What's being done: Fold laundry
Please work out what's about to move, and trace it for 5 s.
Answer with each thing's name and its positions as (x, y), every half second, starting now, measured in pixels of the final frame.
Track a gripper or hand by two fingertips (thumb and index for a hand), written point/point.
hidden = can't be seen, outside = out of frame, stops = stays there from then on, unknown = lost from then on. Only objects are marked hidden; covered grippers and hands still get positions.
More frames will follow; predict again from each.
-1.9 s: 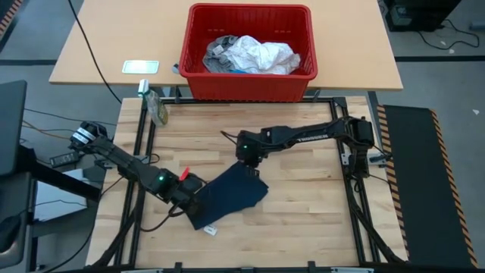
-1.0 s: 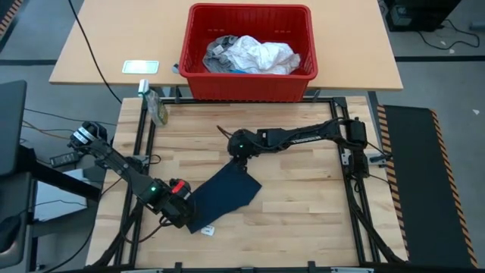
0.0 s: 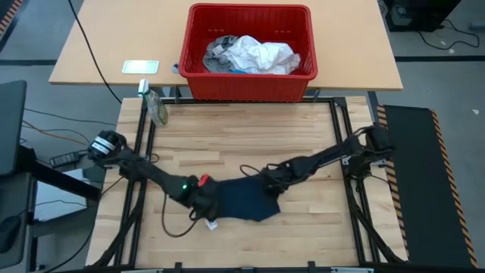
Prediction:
navy blue shorts: (238, 199) (238, 199) (238, 203) (237, 211) (237, 208) (238, 206) (238, 204) (239, 203) (241, 204) (241, 202) (236, 190)
robot's left gripper: (211, 195)/(214, 199) (223, 173)/(226, 177) (220, 185)/(222, 189) (202, 197)/(203, 202) (219, 172)/(220, 177) (198, 181)/(204, 188) (197, 183)/(206, 185) (207, 175)/(214, 178) (213, 175)/(215, 177) (218, 174)/(218, 174) (223, 162)/(223, 162)
robot's right gripper: (267, 197)/(269, 194) (260, 176)/(262, 172) (265, 186)/(267, 183) (261, 210)/(264, 207) (235, 187)/(237, 184) (237, 167)/(241, 161) (233, 169)/(237, 161) (226, 176)/(229, 170) (225, 177)/(226, 174) (224, 163)/(224, 162) (230, 156)/(230, 153)

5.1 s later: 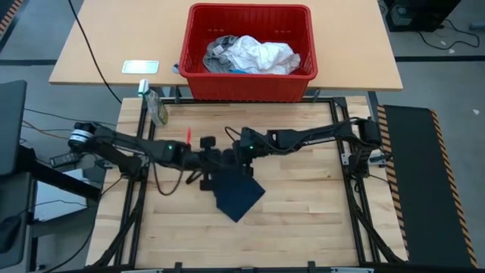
navy blue shorts: (235, 187) (239, 195) (244, 205) (249, 212) (251, 214) (244, 200) (234, 188) (235, 196) (236, 205) (237, 208) (236, 211)
robot's left gripper: (224, 166)/(224, 167) (231, 178)/(231, 179) (239, 195)/(239, 195) (248, 211)/(248, 212) (243, 191)/(243, 192) (230, 170)/(230, 171) (231, 164)/(231, 165) (233, 194)/(233, 194) (238, 213)/(236, 219) (234, 204)/(232, 216) (230, 207)/(229, 215)
robot's right gripper: (233, 156)/(234, 152) (247, 154)/(251, 143) (252, 156)/(259, 150) (267, 185)/(274, 182) (267, 212)/(272, 207) (240, 210)/(243, 207) (231, 187)/(233, 184) (254, 189)/(256, 187) (260, 203)/(262, 200) (251, 193)/(254, 191) (246, 205)/(248, 202)

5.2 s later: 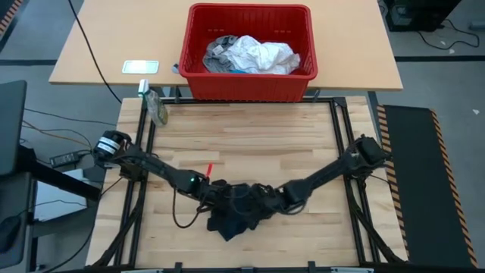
navy blue shorts: (236, 212) (235, 212) (234, 212) (234, 213) (236, 215) (236, 216) (226, 215) (210, 213) (209, 216) stops
robot's left gripper: (229, 209)/(229, 218) (237, 214)/(236, 222) (235, 215)/(235, 224) (229, 208)/(231, 215) (223, 212)/(225, 219) (226, 210)/(228, 217) (212, 204)/(217, 210) (198, 216)/(204, 220) (222, 208)/(221, 217) (221, 218)/(216, 225) (240, 210)/(237, 217)
robot's right gripper: (246, 209)/(248, 207) (250, 211)/(251, 202) (249, 215)/(249, 208) (246, 215)/(246, 215) (250, 229)/(250, 227) (244, 210)/(246, 203) (241, 200)/(244, 195) (245, 197)/(248, 192) (244, 200)/(247, 195) (249, 209)/(252, 204) (250, 208)/(253, 203)

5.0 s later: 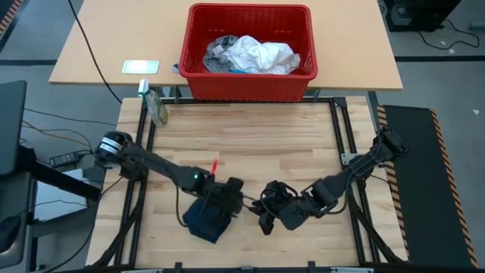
navy blue shorts: (208, 217) (208, 217) (196, 205) (194, 198) (192, 192) (187, 191) stops
robot's left gripper: (240, 210)/(237, 217) (218, 202)/(214, 207) (186, 189)/(187, 195) (172, 205)/(174, 210) (200, 188)/(201, 193) (186, 173)/(190, 178) (188, 176)/(191, 181) (188, 192)/(191, 196) (204, 137)/(207, 141) (208, 80)/(211, 83) (220, 50)/(225, 53)
robot's right gripper: (250, 208)/(253, 203) (248, 204)/(251, 199) (247, 200)/(250, 195) (245, 193)/(248, 188) (244, 191)/(247, 186) (246, 199)/(249, 194) (250, 202)/(253, 196) (240, 176)/(242, 169) (240, 98)/(245, 93) (264, 55)/(272, 51) (271, 60)/(277, 57)

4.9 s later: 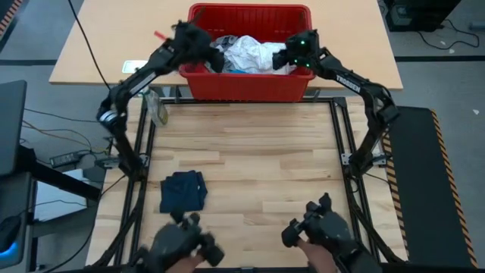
white garment: (261, 57) (261, 57) (257, 59) (257, 60) (257, 60) (257, 60) (257, 58) (253, 70) (253, 86) (257, 100) (261, 115)
hand on the left: (205, 256)/(189, 235) (209, 248)/(197, 226) (207, 259)/(197, 233) (203, 258)/(195, 232) (198, 253)/(191, 228) (196, 247)/(188, 224) (199, 254)/(189, 233) outside outside outside outside
hand on the right: (296, 240)/(316, 221) (291, 236)/(308, 216) (290, 241)/(306, 219) (278, 226)/(294, 205) (272, 213)/(286, 194) (279, 210)/(291, 190) (285, 246)/(297, 225) outside outside outside outside
robot's left gripper: (220, 51)/(224, 54) (220, 66)/(226, 69) (218, 80)/(223, 84) (214, 81)/(219, 85) (210, 78)/(216, 82) (210, 73)/(215, 78) (213, 53)/(218, 59) (247, 66)/(248, 76) (255, 106)/(255, 107) (254, 127)/(254, 127) (252, 173)/(252, 173)
robot's right gripper: (272, 56)/(279, 53) (267, 59)/(273, 55) (266, 71)/(271, 67) (260, 45)/(266, 41) (250, 63)/(257, 57) (258, 60)/(259, 59) (255, 35)/(255, 35) (243, 48)/(243, 47) (245, 95)/(246, 93) (273, 106)/(274, 105) (278, 144)/(279, 142)

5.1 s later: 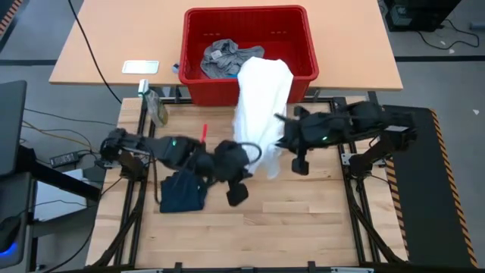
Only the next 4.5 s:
white garment: (261, 117) (255, 164) (249, 184) (242, 186) (244, 193) (249, 184) (238, 180) (233, 166) (230, 156) (229, 154)
robot's left gripper: (251, 177)/(251, 177) (252, 188)/(252, 188) (219, 182)/(219, 182) (213, 198)/(213, 198) (219, 220)/(219, 220) (216, 180)/(216, 180) (217, 156)/(217, 156) (218, 126)/(218, 126) (218, 116)/(218, 116) (216, 122)/(216, 122)
robot's right gripper: (277, 146)/(277, 145) (272, 180)/(272, 179) (266, 167)/(266, 166) (264, 193)/(264, 192) (272, 184)/(272, 183) (285, 150)/(286, 148) (284, 169)/(287, 158) (261, 186)/(264, 178) (243, 187)/(247, 182) (230, 170)/(235, 168)

